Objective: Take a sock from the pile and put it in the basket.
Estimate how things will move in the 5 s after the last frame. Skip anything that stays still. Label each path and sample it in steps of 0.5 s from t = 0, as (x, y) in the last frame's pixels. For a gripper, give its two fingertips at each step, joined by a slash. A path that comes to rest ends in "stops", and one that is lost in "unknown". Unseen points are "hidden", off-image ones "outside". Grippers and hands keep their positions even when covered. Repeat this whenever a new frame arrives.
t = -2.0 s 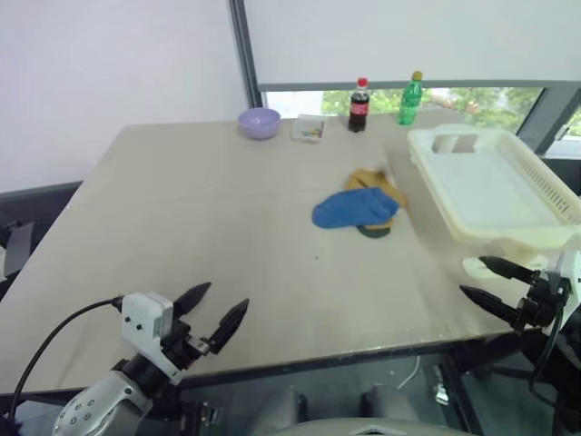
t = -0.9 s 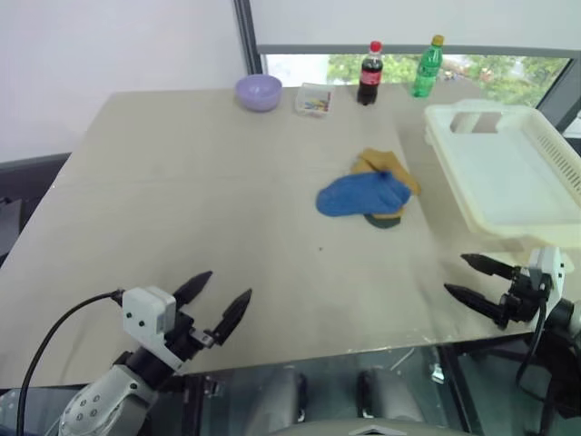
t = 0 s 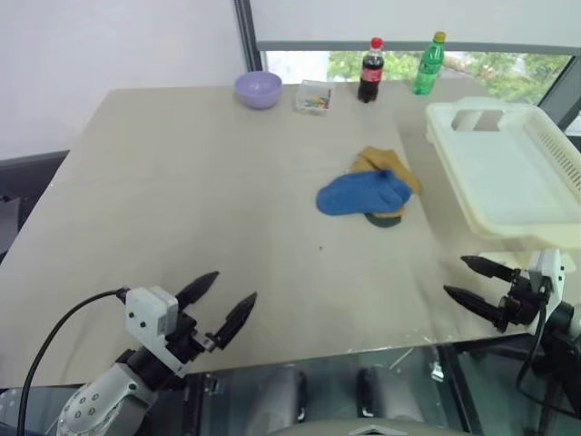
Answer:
blue sock: (362, 193) (360, 193) (361, 192) (348, 200) (333, 211) (335, 254) (334, 262) stops
left gripper: (220, 272)/(257, 292) (216, 263)/(243, 298) (194, 231)/(219, 272) (195, 235)/(220, 275) (195, 237)/(221, 277) (200, 239)/(224, 279) (208, 250)/(231, 290) (220, 265)/(245, 302) (224, 273)/(252, 307) (226, 268)/(252, 305) (200, 245)/(229, 281)
right gripper: (460, 257)/(443, 286) (432, 226)/(411, 256) (386, 173)/(363, 189) (370, 200)/(357, 210) (351, 227)/(349, 232) (363, 250)/(361, 254) (375, 249)/(364, 269) (413, 253)/(400, 280) (457, 263)/(444, 292) (423, 240)/(409, 271) (366, 197)/(350, 214)

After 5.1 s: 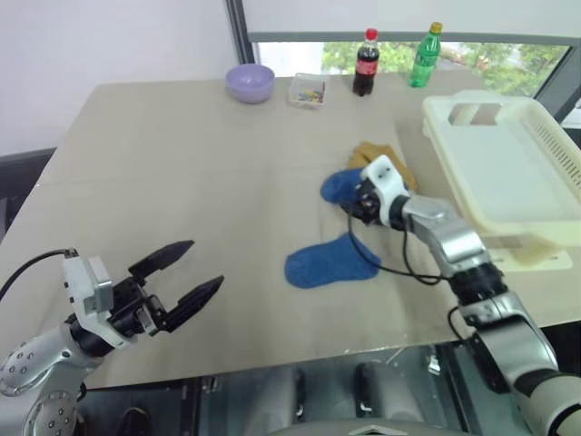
blue sock: (332, 263) (328, 262) (325, 262) (325, 262) (326, 262) (326, 263) (326, 263) (326, 263) (331, 258) (337, 253) (353, 251)
blue sock: (364, 186) (356, 184) (341, 188) (319, 203) (296, 219) (286, 225) (288, 224) (287, 224) (294, 223) (300, 222) (303, 222)
left gripper: (194, 241)/(224, 276) (189, 246)/(221, 279) (188, 247)/(221, 279) (194, 243)/(225, 274) (199, 238)/(230, 269) (202, 236)/(232, 266) (209, 230)/(240, 253) (224, 225)/(257, 233) (243, 228)/(261, 234) (261, 231)/(264, 234) (261, 227)/(264, 231)
right gripper: (354, 188)/(339, 203) (345, 185)/(336, 195) (338, 190)/(333, 196) (333, 205)/(329, 210) (328, 219)/(325, 224) (326, 225)/(323, 229) (328, 223)/(326, 228) (328, 223)/(326, 227) (331, 215)/(330, 220) (335, 208)/(333, 213) (342, 215)/(340, 219)

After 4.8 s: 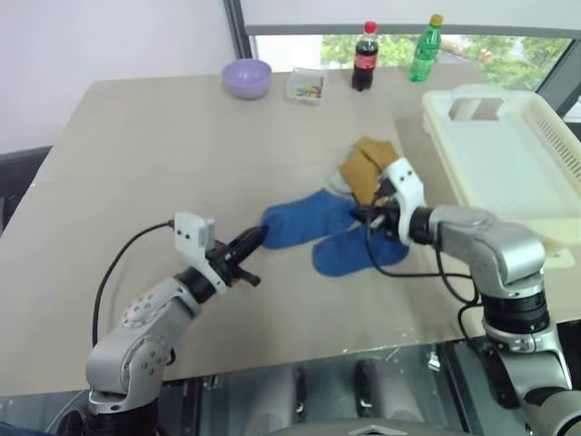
blue sock: (360, 250) (343, 253) (321, 273) (323, 276) (324, 275) stops
blue sock: (310, 219) (293, 226) (282, 231) (288, 235) (290, 233) (289, 235) (313, 242) (331, 269) stops
left gripper: (265, 226)/(268, 230) (256, 229)/(258, 233) (248, 224)/(250, 228) (253, 232)/(256, 236) (255, 233)/(258, 236) (254, 237)/(257, 241) (269, 255)/(272, 259) (277, 271)/(279, 274) (271, 271)/(275, 275) (268, 271)/(282, 277) (265, 271)/(288, 280)
right gripper: (352, 211)/(350, 214) (326, 222)/(325, 226) (313, 234)/(311, 237) (312, 240)/(310, 243) (320, 224)/(319, 228) (320, 223)/(318, 226) (353, 223)/(351, 227) (378, 263)/(376, 266) (372, 262)/(371, 268) (359, 253)/(354, 270) (346, 245)/(336, 272)

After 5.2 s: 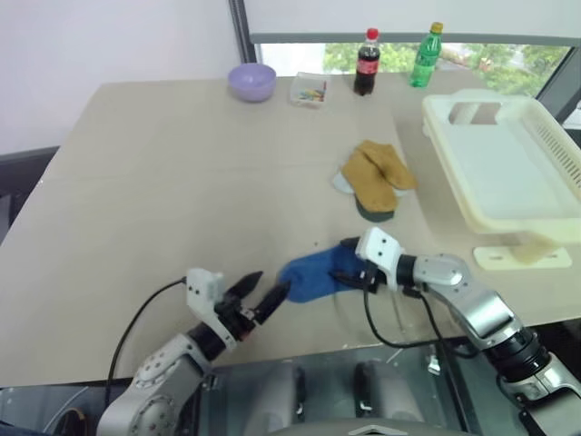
blue sock: (329, 274) (336, 270) (346, 264) (361, 263) (386, 268) (383, 270) (363, 273) (332, 279) (333, 279) (353, 270) (356, 270)
blue sock: (328, 270) (336, 265) (345, 260) (359, 258) (385, 263) (383, 266) (366, 269) (333, 275) (334, 275) (351, 263) (354, 263)
left gripper: (263, 271)/(290, 281) (288, 265)/(304, 271) (319, 252)/(326, 259) (344, 241)/(345, 250) (364, 245)/(362, 253) (365, 243)/(358, 253) (352, 243)/(343, 257) (297, 259)/(292, 267) (311, 286)/(307, 291) (340, 248)/(338, 254) (356, 258)/(352, 264)
right gripper: (340, 242)/(330, 273) (345, 238)/(337, 272) (351, 234)/(346, 269) (366, 233)/(355, 264) (383, 233)/(360, 264) (401, 242)/(377, 273) (398, 250)/(374, 280) (369, 254)/(347, 284) (368, 254)/(345, 284) (368, 254)/(349, 286) (378, 248)/(358, 280)

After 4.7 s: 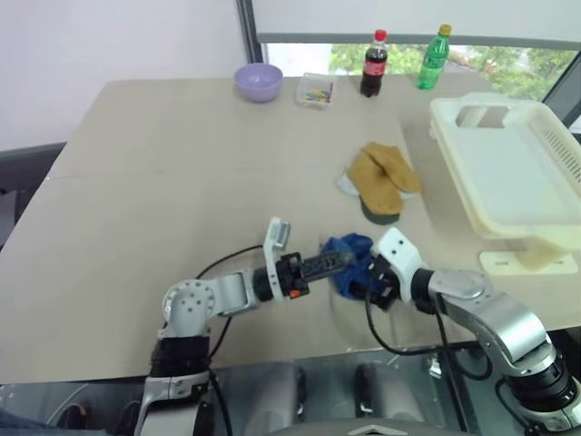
blue sock: (354, 271) (357, 270) (359, 270) (359, 269) (361, 268) (369, 273) (361, 272) (337, 263) (321, 258) (339, 257) (353, 258)
blue sock: (352, 263) (355, 263) (357, 263) (357, 263) (359, 261) (367, 267) (358, 266) (334, 258) (318, 253) (337, 252) (351, 253)
left gripper: (355, 256)/(350, 263) (357, 259)/(353, 265) (357, 262)/(354, 267) (356, 264)/(353, 268) (354, 265)/(351, 269) (351, 266)/(348, 271) (342, 267)/(338, 272) (341, 273)/(337, 278) (353, 280)/(349, 284) (361, 278)/(358, 282) (359, 275)/(357, 280)
right gripper: (369, 254)/(350, 286) (384, 243)/(364, 276) (385, 237)/(364, 269) (370, 242)/(353, 261) (363, 245)/(359, 250) (372, 252)/(369, 256) (358, 251)/(354, 256) (332, 245)/(328, 251) (319, 242)/(315, 248) (337, 243)/(334, 248) (351, 242)/(349, 247)

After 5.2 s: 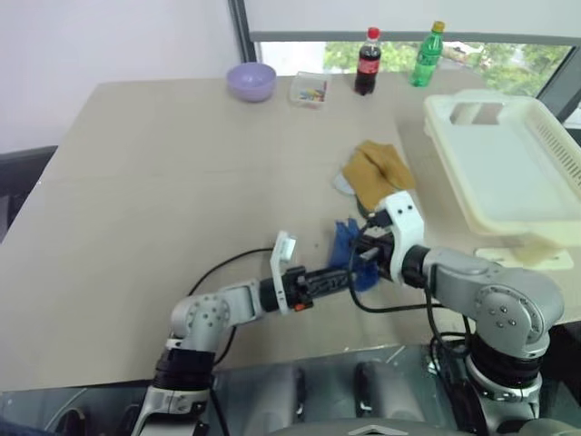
blue sock: (354, 259) (358, 266) (353, 270) (348, 275) (344, 278) (346, 277) (340, 274) (328, 263) (327, 263) (330, 265) (336, 275)
blue sock: (352, 253) (357, 262) (352, 266) (346, 270) (342, 273) (345, 271) (340, 269) (326, 259) (325, 259) (328, 261) (335, 272)
left gripper: (358, 274)/(355, 280) (359, 274)/(356, 280) (349, 265)/(346, 270) (336, 253)/(333, 258) (330, 244)/(326, 250) (336, 248)/(333, 254) (342, 253)/(339, 259) (341, 251)/(337, 256) (298, 194)/(295, 203) (341, 215)/(332, 232) (356, 233)/(346, 247)
right gripper: (352, 240)/(350, 245) (362, 258)/(360, 263) (357, 260)/(353, 269) (351, 258)/(345, 273) (356, 251)/(347, 278) (376, 278)/(359, 295) (350, 282)/(339, 288) (336, 255)/(332, 260) (337, 256)/(333, 261) stops

